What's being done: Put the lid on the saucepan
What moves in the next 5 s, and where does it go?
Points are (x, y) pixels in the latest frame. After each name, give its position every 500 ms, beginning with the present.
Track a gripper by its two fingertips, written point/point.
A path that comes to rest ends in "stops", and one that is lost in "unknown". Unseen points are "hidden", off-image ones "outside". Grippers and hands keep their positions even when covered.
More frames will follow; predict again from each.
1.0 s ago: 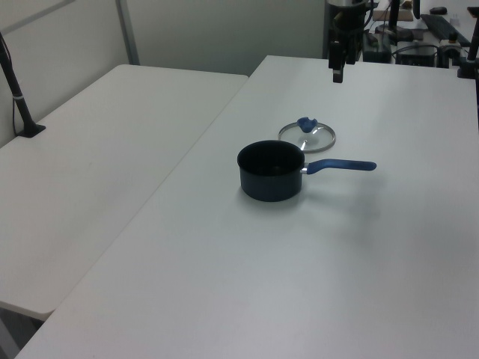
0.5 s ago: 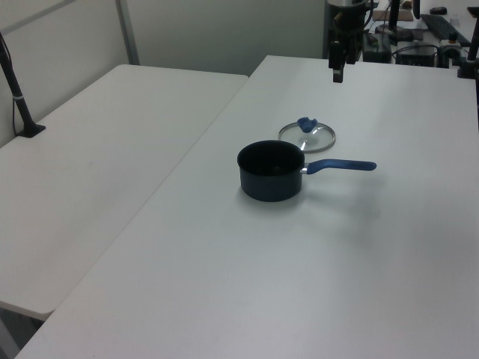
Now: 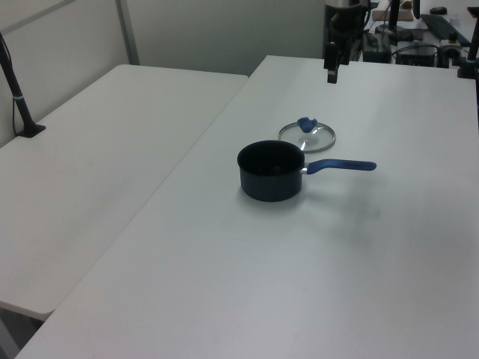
glass lid with blue knob: (307, 136) (307, 136) (307, 136) (307, 136) (307, 136) (306, 135) (298, 127) (283, 129) (273, 147) (270, 155) (270, 156)
gripper: (341, 65)/(329, 82) (321, 80)/(309, 96) (309, 88)/(298, 105) (324, 90)/(313, 106) (314, 109)/(303, 124) (312, 119)/(302, 131) (303, 111)/(295, 120) (278, 111)/(270, 121) (270, 129)/(263, 140) (271, 134)/(264, 148) (289, 100)/(277, 118)

